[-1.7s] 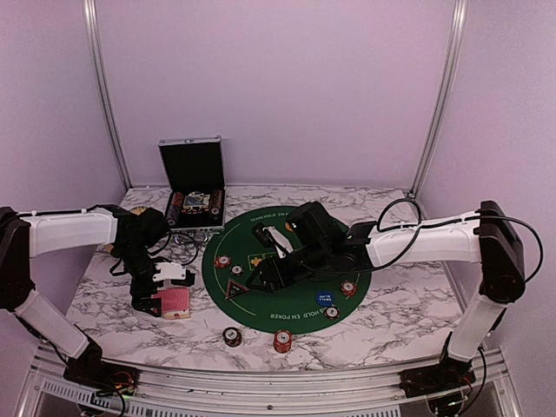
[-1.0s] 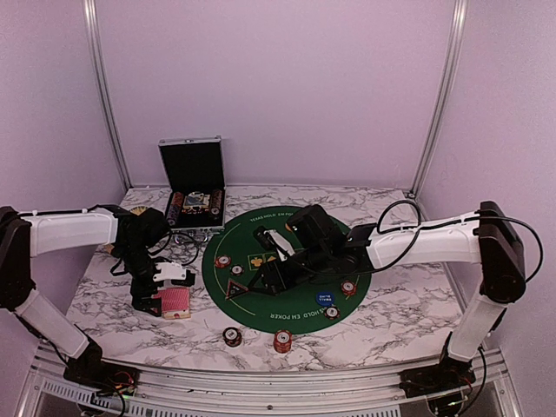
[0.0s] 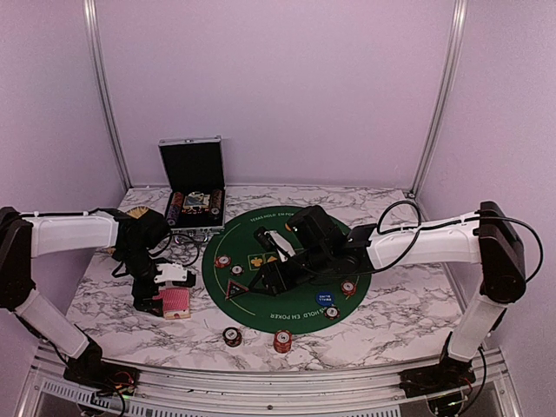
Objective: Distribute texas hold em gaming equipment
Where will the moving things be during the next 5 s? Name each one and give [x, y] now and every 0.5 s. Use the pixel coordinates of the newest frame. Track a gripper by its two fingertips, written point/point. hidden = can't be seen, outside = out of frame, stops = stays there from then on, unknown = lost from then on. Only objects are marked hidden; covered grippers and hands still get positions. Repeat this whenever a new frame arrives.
red-backed card deck: [172, 299] [172, 299] [172, 299] [172, 299] [172, 299] [172, 299] [173, 299] [175, 294] [179, 281] [188, 255] [193, 254]
red-backed playing card: [172, 298] [172, 298] [172, 298] [172, 298] [172, 298] [172, 298] [173, 298] [175, 293] [179, 280] [188, 254] [193, 253]
robot's left gripper: [163, 286]/[161, 315] [161, 290]/[158, 319] [162, 288]/[159, 318] [162, 290]/[159, 319] [163, 291]/[160, 319] [163, 294]/[160, 317] [162, 295]/[160, 314] [162, 292]/[161, 312] [168, 278]/[169, 298] [180, 255]/[183, 275] [184, 253]/[187, 274]
robot's right gripper: [250, 288]/[263, 283] [250, 288]/[263, 283] [251, 287]/[263, 283] [252, 285]/[264, 281] [255, 285]/[266, 282] [256, 286]/[266, 283] [257, 285]/[266, 283] [255, 281]/[263, 279] [249, 276]/[257, 275] [228, 258]/[237, 264] [216, 247]/[222, 256]

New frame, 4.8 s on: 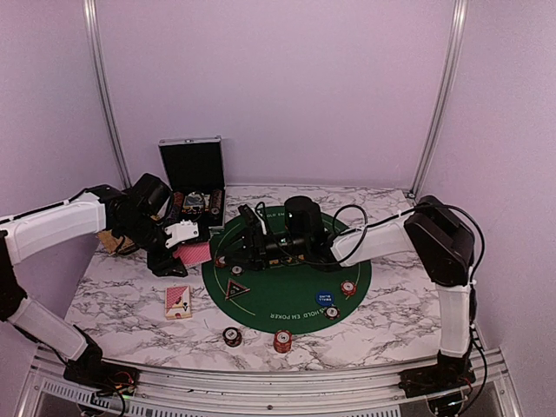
red-backed card deck: [192, 254] [195, 254] [197, 254] [198, 255] [201, 256] stops
red-backed playing card: [192, 253] [195, 253] [197, 253] [198, 254] [201, 255] stops
robot's left gripper: [183, 254]/[186, 275] [186, 254]/[188, 275] [188, 253]/[191, 274] [190, 251]/[193, 283] [202, 240]/[202, 274] [202, 242]/[200, 277] [203, 247]/[202, 277] [203, 246]/[202, 270] [203, 244]/[203, 267] [203, 239]/[203, 269] [203, 243]/[201, 279]
robot's right gripper: [219, 251]/[226, 260] [208, 248]/[214, 258] [200, 250]/[204, 259] [201, 256]/[202, 259] [201, 256]/[202, 259] [201, 257]/[203, 260] [204, 256]/[205, 259] [205, 252]/[206, 255] [200, 248]/[202, 254] [201, 254]/[202, 257] [199, 254]/[201, 257]

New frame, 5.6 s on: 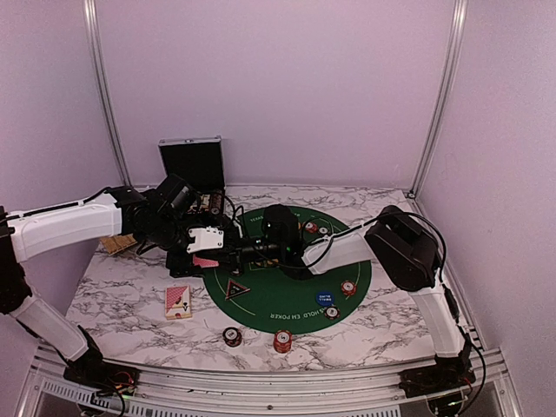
red-backed playing card: [204, 256] [204, 255] [205, 254] [205, 253] [206, 251] [208, 253] [210, 254] [213, 254] [214, 254] [215, 255] [230, 244]
robot's right gripper: [198, 256]/[199, 259] [198, 255]/[200, 258] [199, 254]/[200, 257] [199, 252]/[201, 257] [197, 251]/[202, 261] [201, 251]/[205, 258] [209, 250]/[212, 257] [213, 249]/[215, 253] [217, 250]/[222, 259] [221, 255]/[223, 258] [233, 248]/[233, 248]

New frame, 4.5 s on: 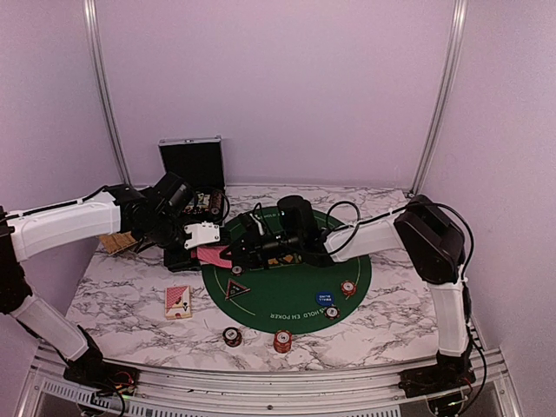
red-backed playing card: [215, 255] [231, 243] [247, 230] [245, 239] [238, 244] [236, 249] stops
robot's right gripper: [222, 255]/[224, 259] [235, 245]/[235, 246] [257, 229]/[257, 229] [252, 240]/[252, 240] [243, 247]/[243, 247] [241, 244]/[248, 251] [245, 235]/[265, 248] [246, 228]/[266, 242] [223, 241]/[236, 259] [211, 245]/[222, 264] [207, 237]/[217, 257]

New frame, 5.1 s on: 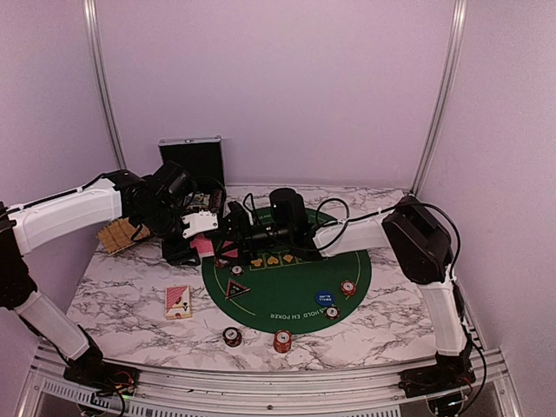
red-backed playing card: [200, 245] [202, 242] [205, 238] [206, 241] [209, 241] [213, 241] [218, 241] [239, 236] [287, 221] [322, 220] [336, 225]
robot's right gripper: [205, 237]/[216, 256] [200, 239]/[208, 260] [201, 245]/[206, 269] [195, 234]/[199, 258] [203, 238]/[206, 256] [214, 234]/[217, 247] [224, 237]/[225, 241] [247, 229]/[247, 229] [301, 212]/[301, 212] [329, 217]/[329, 217] [345, 221]/[345, 222]

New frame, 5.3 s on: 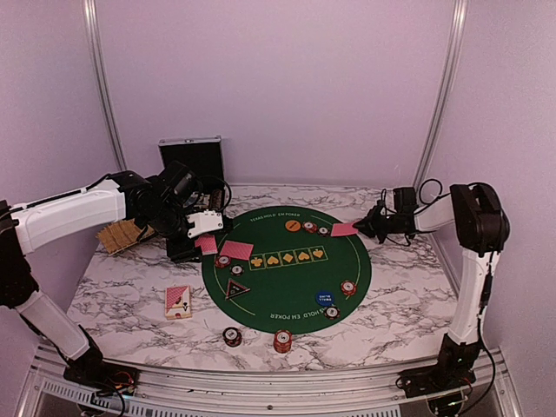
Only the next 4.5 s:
robot's right gripper: [353, 226]/[354, 226] [352, 223]/[358, 230] [356, 214]/[372, 228] [290, 209]/[305, 226] [239, 241]/[251, 260] [221, 236]/[231, 257] [210, 234]/[219, 256] [209, 236]/[218, 258] [199, 242]/[208, 263] [196, 241]/[204, 262]

